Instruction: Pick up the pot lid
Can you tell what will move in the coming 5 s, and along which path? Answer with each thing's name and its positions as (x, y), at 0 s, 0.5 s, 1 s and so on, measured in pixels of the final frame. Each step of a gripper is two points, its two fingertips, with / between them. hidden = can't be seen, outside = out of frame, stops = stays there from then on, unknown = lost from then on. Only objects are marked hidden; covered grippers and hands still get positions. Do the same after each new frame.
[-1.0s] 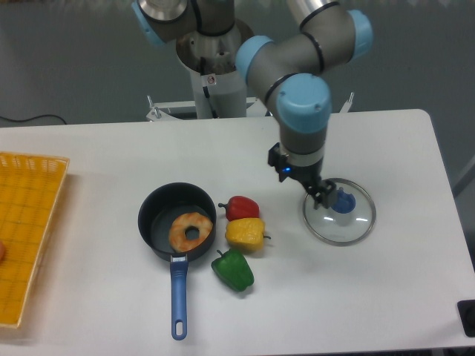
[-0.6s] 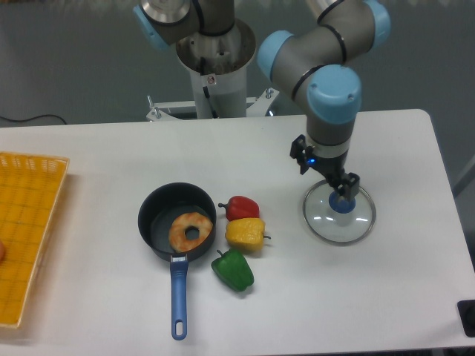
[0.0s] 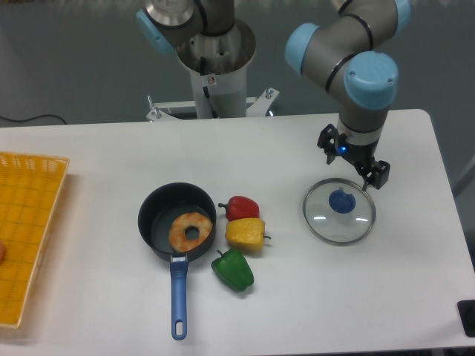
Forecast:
gripper: (365, 187)/(332, 162) (366, 188)/(333, 165) (357, 197)/(321, 180) (365, 204)/(328, 187) (363, 207)/(327, 190) (361, 207)/(325, 191) (361, 207)/(325, 191) (361, 209)/(326, 193) (360, 211)/(325, 195) stops

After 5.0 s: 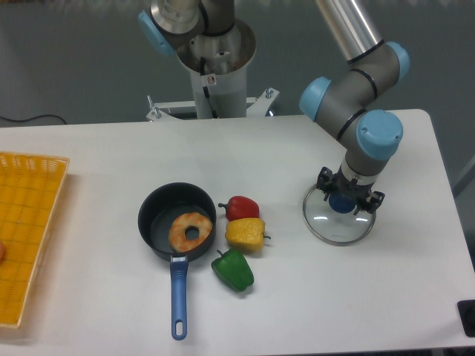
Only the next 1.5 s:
gripper: (356, 211)/(328, 198) (352, 212)/(328, 200) (348, 210)/(332, 202) (347, 208)/(331, 200)

